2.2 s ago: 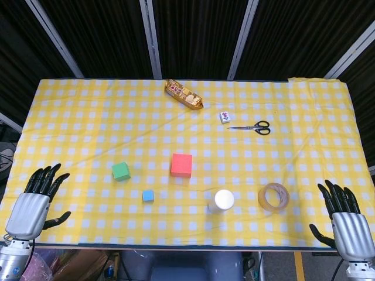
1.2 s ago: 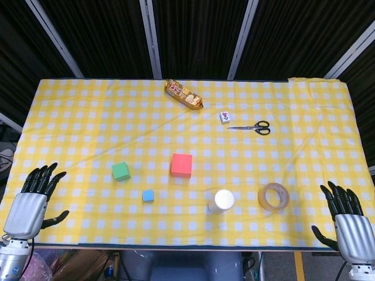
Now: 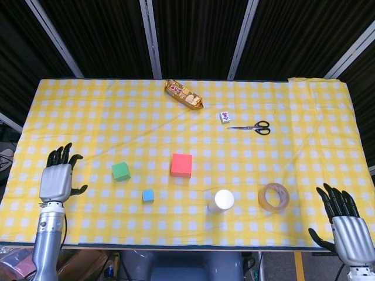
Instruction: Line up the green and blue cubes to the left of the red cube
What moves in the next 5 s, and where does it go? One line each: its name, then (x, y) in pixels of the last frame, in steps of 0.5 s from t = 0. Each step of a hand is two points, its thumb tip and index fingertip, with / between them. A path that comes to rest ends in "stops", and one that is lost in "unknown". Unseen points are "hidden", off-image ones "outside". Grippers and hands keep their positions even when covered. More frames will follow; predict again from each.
left robot hand: (87, 186)/(82, 157) (98, 182)/(93, 156) (105, 184)/(100, 158) (114, 185)/(110, 160) (119, 185)/(115, 160) (117, 184)/(113, 160) (116, 181)/(113, 161) (116, 180)/(113, 161) (118, 180)/(115, 161) (120, 180)/(118, 162) (120, 178)/(118, 160)
right robot hand: (309, 229)/(317, 188) (305, 229)/(312, 188) (302, 228)/(308, 187) (301, 227)/(306, 186) (300, 228)/(306, 187) (301, 229)/(306, 188) (300, 229)/(305, 188) stops

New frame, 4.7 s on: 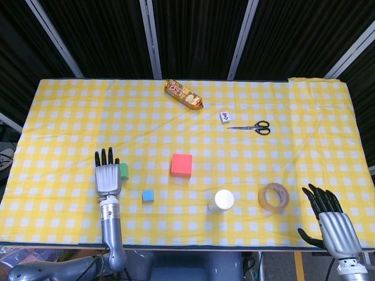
green cube: (121, 172) (122, 168) (123, 162) (123, 154) (132, 149) (145, 155) (149, 160) (156, 163) (163, 163) (166, 163) (168, 163)
left robot hand: (120, 180)/(118, 162) (121, 176)/(119, 158) (121, 170)/(120, 152) (120, 162)/(121, 143) (127, 157)/(131, 138) (141, 162)/(145, 143) (145, 168)/(150, 149) (153, 170)/(158, 151) (160, 171)/(164, 153) (164, 171)/(169, 153) (166, 172)/(171, 153)

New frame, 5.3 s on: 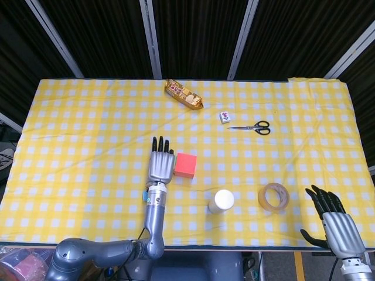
left robot hand: (167, 172)/(172, 153) (168, 172)/(173, 153) (166, 172)/(171, 152) (163, 172)/(168, 150) (161, 172)/(166, 150) (166, 173)/(171, 152) (169, 174)/(174, 150) (166, 174)/(171, 147) (149, 175)/(153, 147) (137, 186)/(143, 160) (139, 201)/(146, 176)
right robot hand: (301, 230)/(306, 189) (301, 230)/(307, 189) (302, 230)/(307, 188) (301, 230)/(306, 188) (301, 230)/(306, 188) (301, 229)/(306, 188) (301, 229)/(306, 188) (300, 229)/(304, 188) (298, 231)/(302, 189) (296, 231)/(300, 190) (295, 231)/(298, 191)

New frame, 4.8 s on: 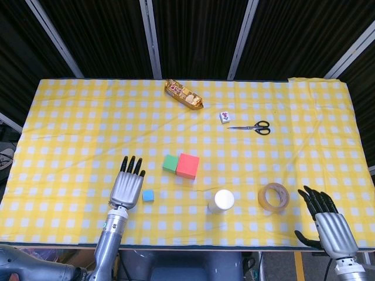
left robot hand: (136, 197)/(144, 172) (142, 207)/(151, 182) (142, 208)/(149, 184) (148, 206)/(155, 184) (146, 204)/(153, 185) (146, 202)/(152, 186) (146, 202)/(152, 187) (147, 202)/(153, 184) (146, 203)/(153, 179) (154, 204)/(161, 181) (155, 203)/(162, 184)

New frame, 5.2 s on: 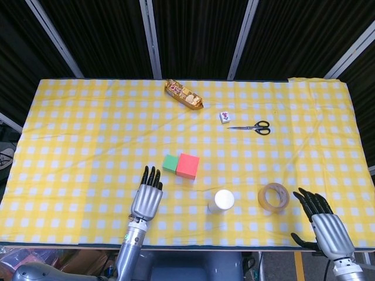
small blue cube: hidden hidden hidden hidden hidden (120, 159) (113, 139) (135, 140) hidden hidden hidden
left robot hand: (154, 203)/(161, 185) (155, 203)/(161, 185) (156, 203)/(162, 188) (154, 201)/(160, 188) (141, 188)/(146, 175) (119, 164)/(122, 152) (112, 145)/(115, 132) (133, 146)/(137, 133) (145, 156)/(149, 144) (151, 160)/(154, 149) (159, 164)/(164, 152)

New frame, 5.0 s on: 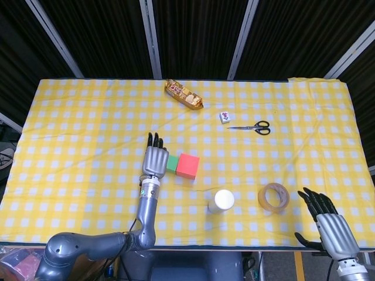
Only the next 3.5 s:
left robot hand: (159, 164)/(164, 152) (166, 165)/(171, 153) (167, 167)/(172, 153) (167, 167)/(172, 150) (167, 166)/(172, 146) (149, 164)/(154, 139) (98, 176)/(103, 150) (66, 197)/(67, 169)
right robot hand: (295, 233)/(298, 191) (295, 233)/(299, 192) (296, 234)/(299, 192) (295, 233)/(299, 191) (295, 233)/(298, 191) (296, 234)/(300, 191) (296, 234)/(299, 192) (302, 230)/(306, 189)

